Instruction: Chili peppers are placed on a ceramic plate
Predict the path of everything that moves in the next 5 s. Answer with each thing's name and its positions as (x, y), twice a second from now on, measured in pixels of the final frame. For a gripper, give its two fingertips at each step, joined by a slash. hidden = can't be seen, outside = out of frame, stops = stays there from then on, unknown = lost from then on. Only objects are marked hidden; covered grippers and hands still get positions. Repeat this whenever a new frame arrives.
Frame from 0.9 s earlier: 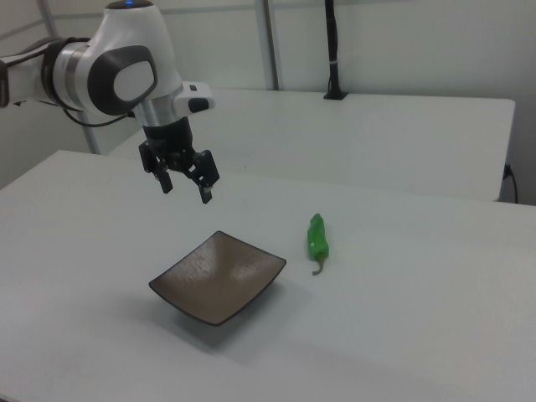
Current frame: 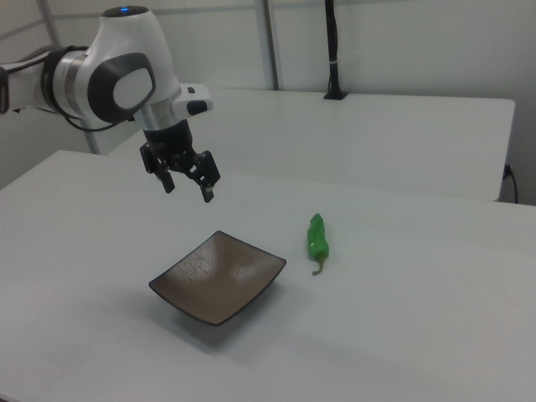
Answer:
green chili pepper: (317, 242) (317, 242) (317, 242) (317, 242) (317, 242) (314, 235) (310, 229) (287, 238) (250, 259) (220, 275) (220, 275)
gripper: (209, 199)/(173, 191) (224, 205)/(184, 202) (264, 209)/(223, 214) (306, 213)/(266, 217) (330, 221)/(295, 221) (329, 232)/(298, 231) (322, 229)/(311, 229) (317, 202)/(306, 202) (261, 206)/(249, 206) (246, 222)/(208, 223) (231, 211)/(189, 206)

